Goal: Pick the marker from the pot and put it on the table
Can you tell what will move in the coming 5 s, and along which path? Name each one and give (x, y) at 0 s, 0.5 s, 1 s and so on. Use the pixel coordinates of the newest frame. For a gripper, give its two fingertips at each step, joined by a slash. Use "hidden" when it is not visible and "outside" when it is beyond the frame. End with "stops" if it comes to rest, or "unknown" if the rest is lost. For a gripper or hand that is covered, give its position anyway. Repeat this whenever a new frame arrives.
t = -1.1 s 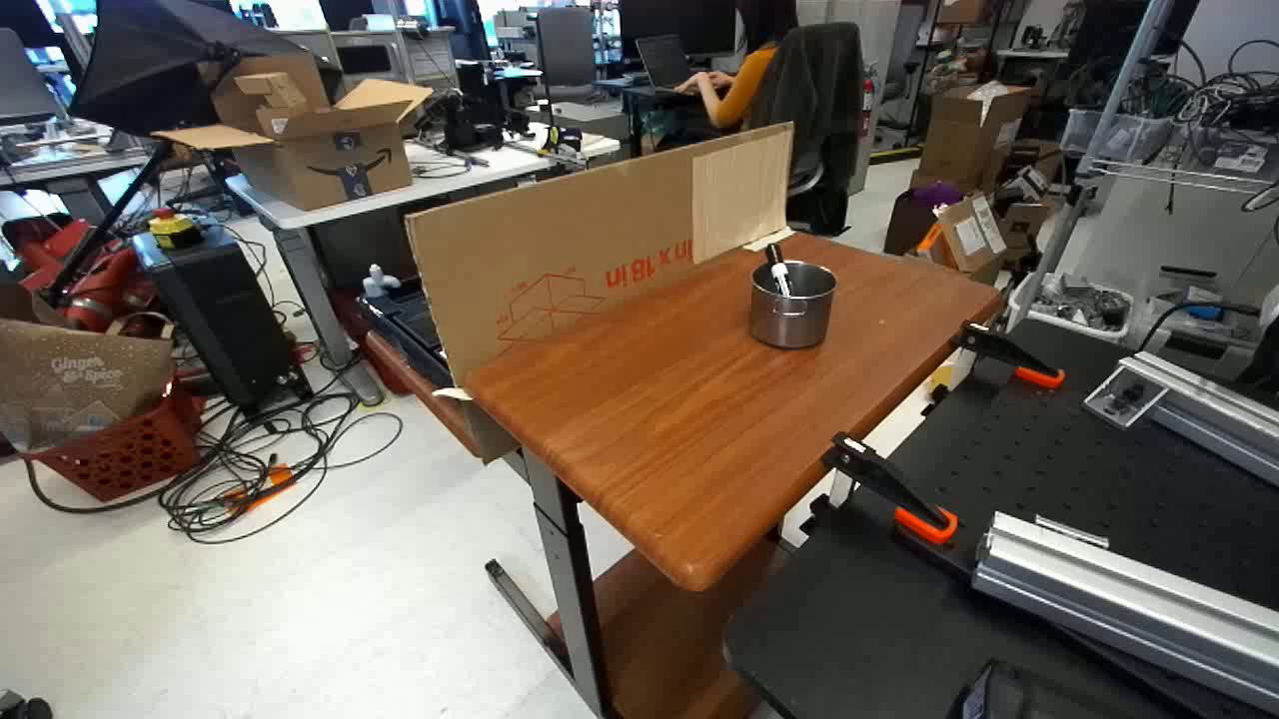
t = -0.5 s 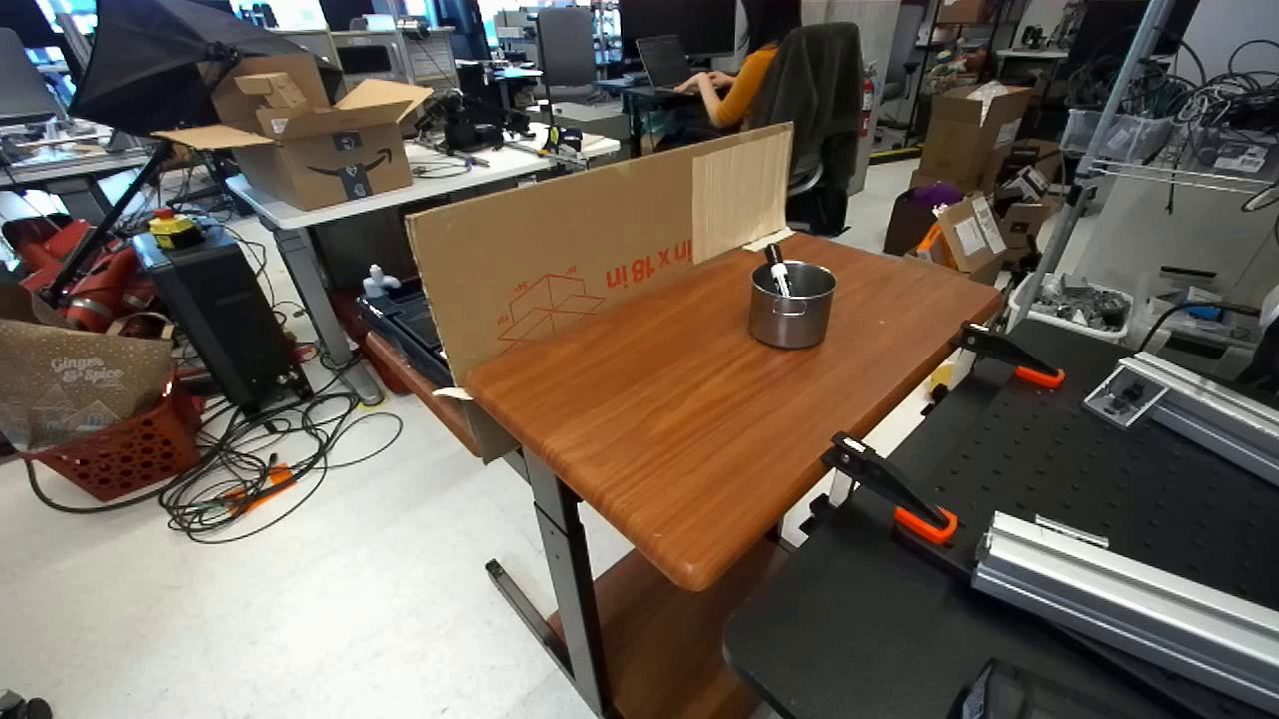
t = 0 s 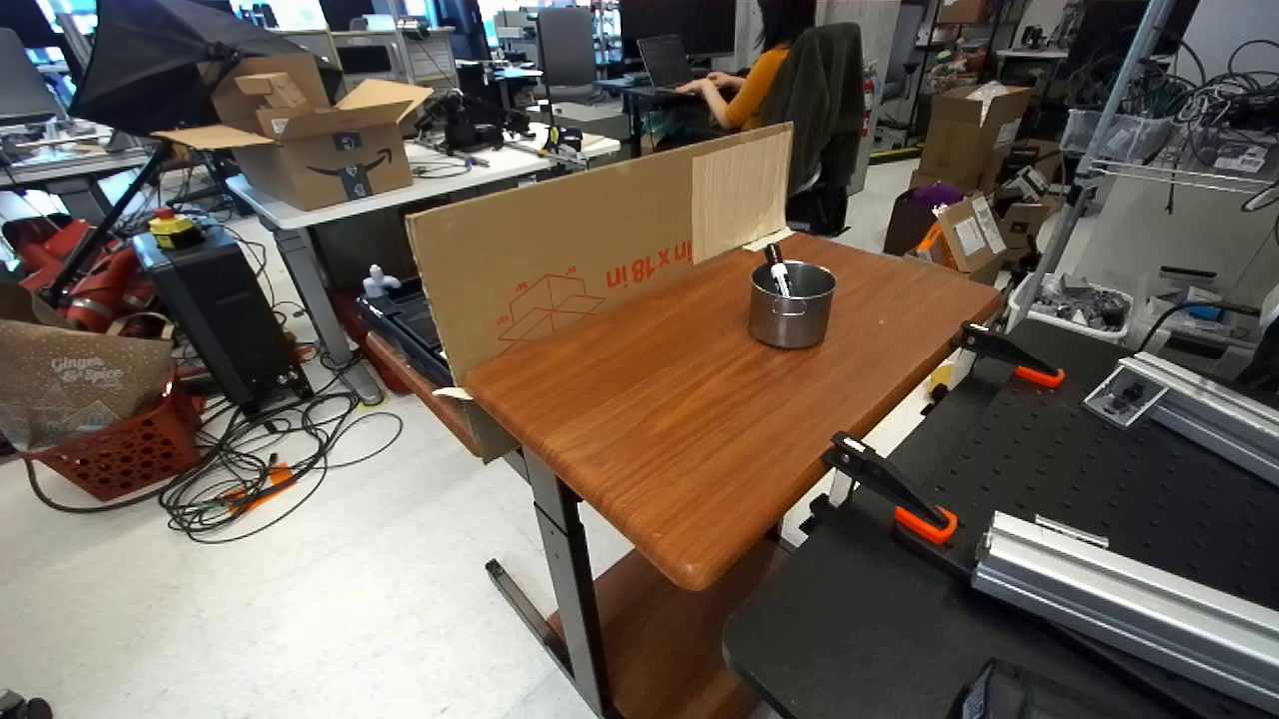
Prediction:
white marker with black cap: (783, 288) (783, 288) (783, 288) (783, 288) (783, 288) (783, 288) (783, 288) (778, 286) (775, 277) (798, 241) (835, 190)
gripper: outside outside (900, 81)/(841, 76) (856, 149)/(792, 155) (817, 202)/(751, 213) (802, 234)/(737, 250) (793, 247)/(734, 266) (773, 257)/(749, 265) (766, 256)/(753, 260) (793, 200)/(780, 204) (837, 131)/(825, 132)

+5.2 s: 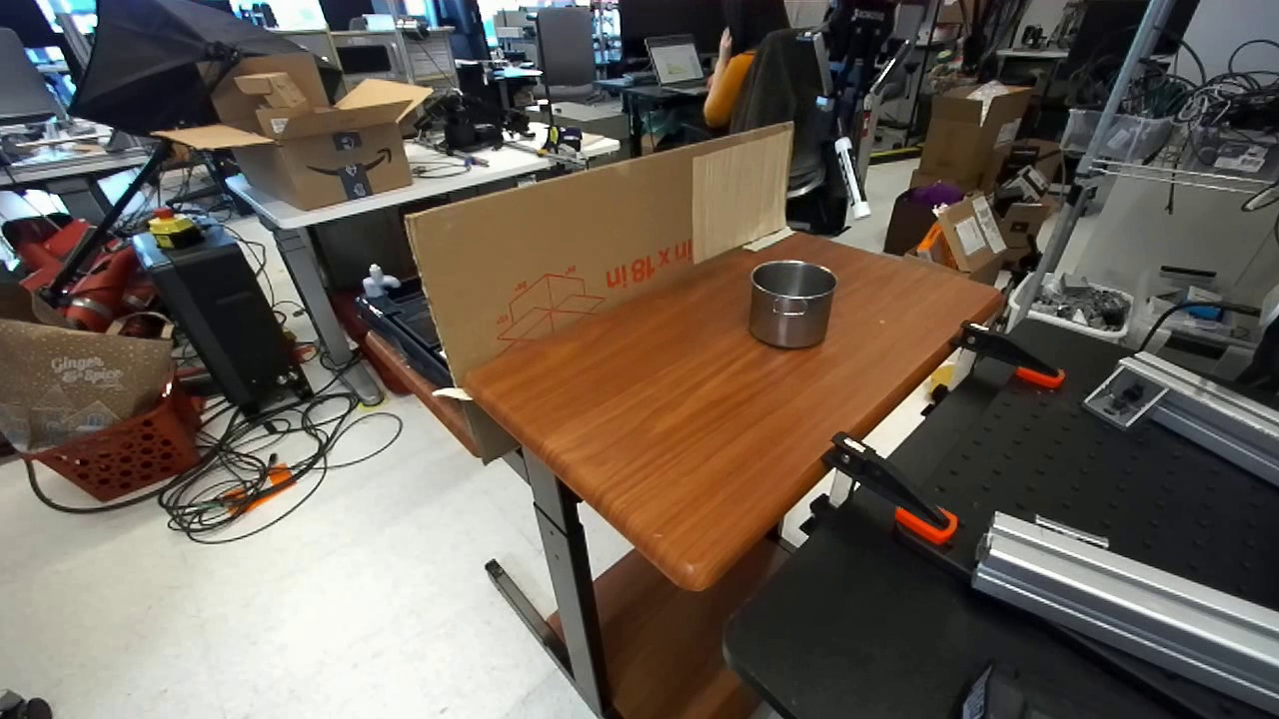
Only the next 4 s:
white marker with black cap: (849, 170) (830, 205) (811, 240) (813, 246) (807, 252) stops
gripper: (840, 135)/(828, 135) (822, 182)/(811, 183) (805, 214)/(794, 215) (800, 228)/(790, 229) (792, 238)/(782, 240) (787, 243)/(777, 244) (799, 235)/(764, 240) (804, 223)/(757, 230) (814, 185)/(767, 191)

